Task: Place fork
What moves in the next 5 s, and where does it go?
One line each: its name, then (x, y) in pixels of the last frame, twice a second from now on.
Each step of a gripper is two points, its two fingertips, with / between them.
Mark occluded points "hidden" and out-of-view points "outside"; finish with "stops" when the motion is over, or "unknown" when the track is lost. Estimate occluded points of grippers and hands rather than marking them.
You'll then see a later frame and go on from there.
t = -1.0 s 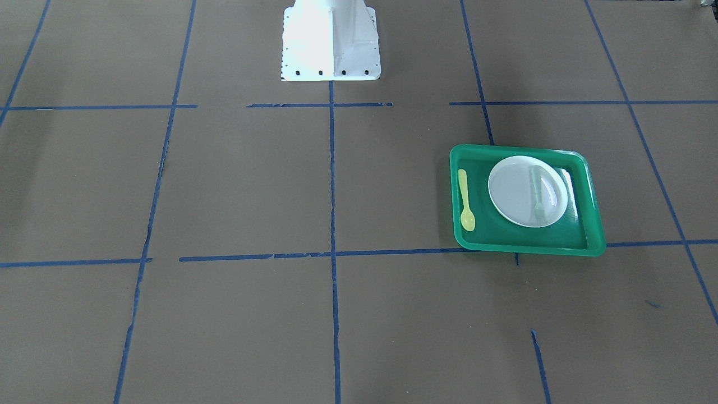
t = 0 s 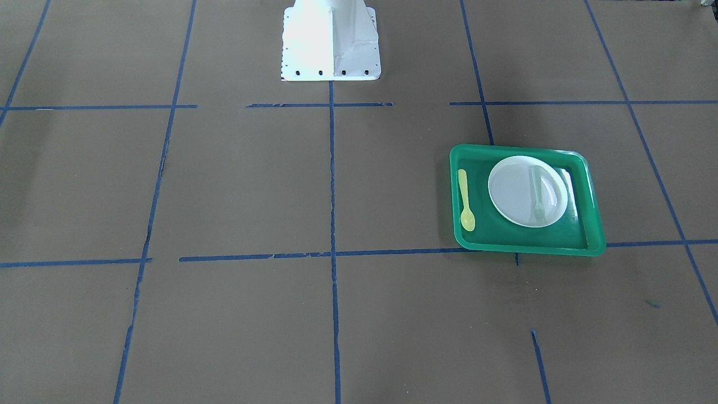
pale translucent plastic fork: (537, 193) (537, 193) (537, 193) (537, 193) (537, 193) (542, 194) (555, 196) (568, 199) (581, 202) (584, 204) (577, 204)
robot's left gripper: outside (683, 169)/(644, 161) (605, 189)/(567, 183) (560, 196)/(526, 190) (550, 195)/(525, 191) (546, 195)/(526, 191) (534, 189)/(527, 188) (554, 192)/(547, 190) (582, 198)/(575, 198) (584, 200)/(577, 200) (577, 199)/(569, 198)

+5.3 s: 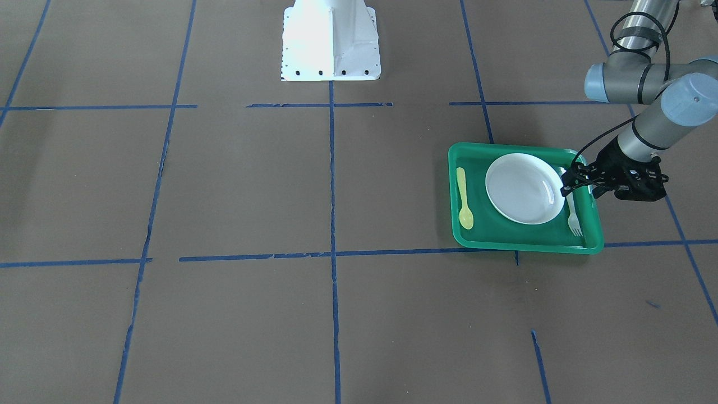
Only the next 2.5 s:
robot's left gripper: (588, 197)/(562, 195) (631, 195)/(595, 193) outside/(698, 166) outside outside outside

